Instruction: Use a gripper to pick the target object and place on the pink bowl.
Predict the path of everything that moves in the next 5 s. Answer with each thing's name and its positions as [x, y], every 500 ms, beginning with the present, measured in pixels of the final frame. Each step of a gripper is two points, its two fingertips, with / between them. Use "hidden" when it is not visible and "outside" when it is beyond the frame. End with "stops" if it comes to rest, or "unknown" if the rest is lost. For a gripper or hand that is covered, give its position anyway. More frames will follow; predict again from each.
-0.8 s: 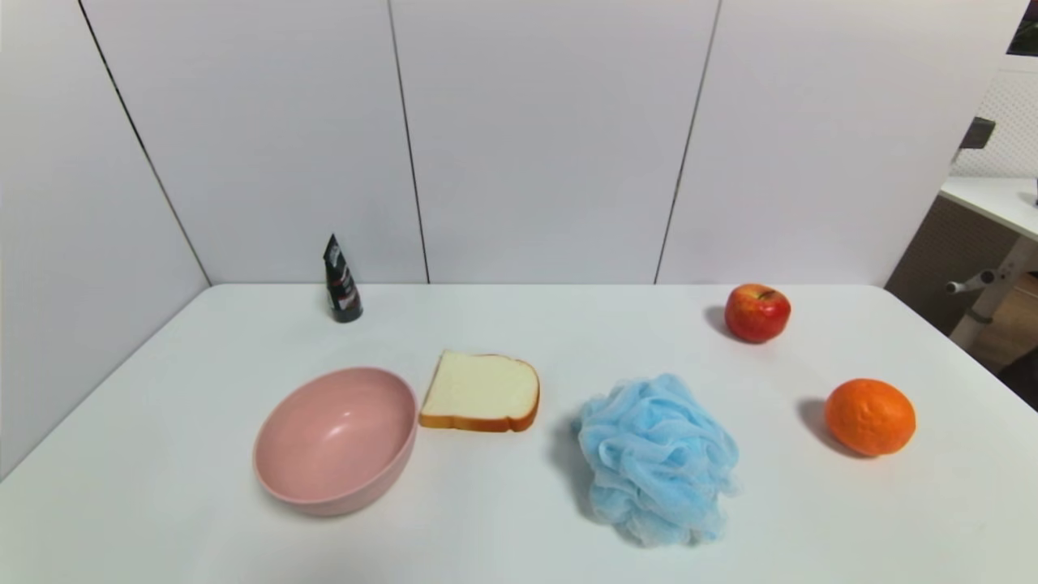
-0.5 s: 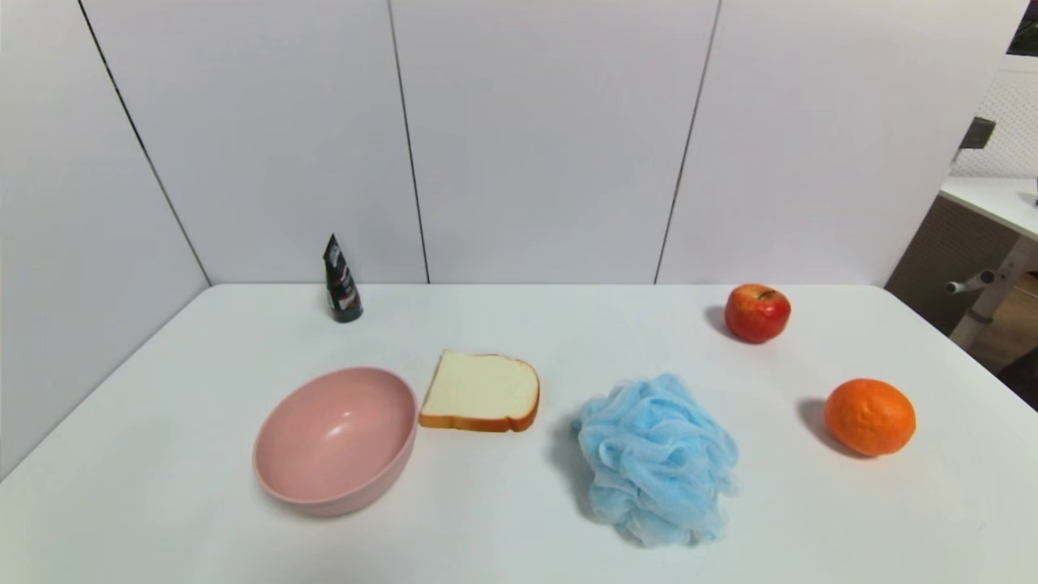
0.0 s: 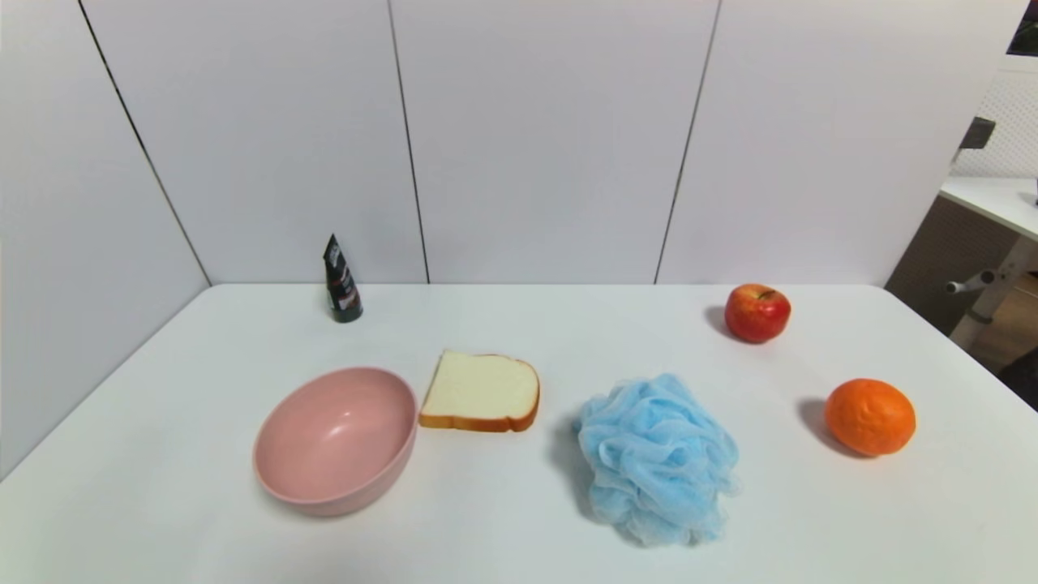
blue bath pouf: [657, 459] [657, 459] [657, 459] [657, 459] [657, 459] [657, 461] [658, 466] [657, 468] [653, 475] [650, 463] [637, 432]
robot's left gripper: outside outside outside/[84, 351] [326, 224]/[413, 298] [554, 291]/[638, 369] [657, 362]/[739, 445] [651, 399]/[728, 478] [648, 407]/[726, 481] [657, 434]/[698, 474] [671, 438]/[689, 455] [670, 385]/[687, 399]

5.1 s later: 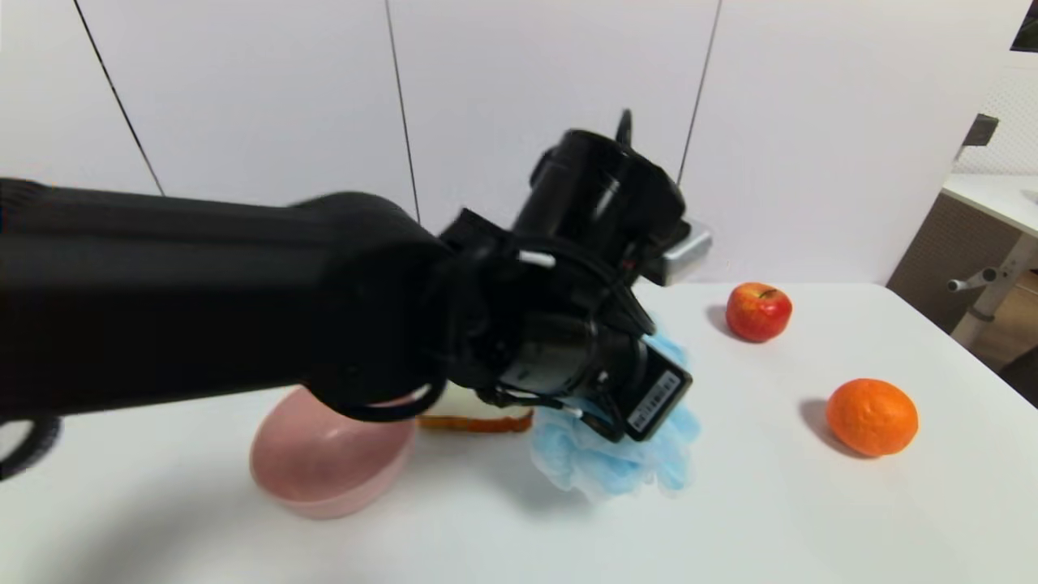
blue bath pouf: [613, 404] [408, 313] [326, 339] [340, 379] [352, 415] stops
robot's left gripper: [640, 359]/[656, 372] [443, 265]/[457, 272] [361, 294]/[375, 300] [370, 331]/[385, 337] [354, 320]/[405, 345] [344, 280]/[413, 312] [131, 162]/[242, 194] outside/[110, 408] [3, 575]/outside outside outside

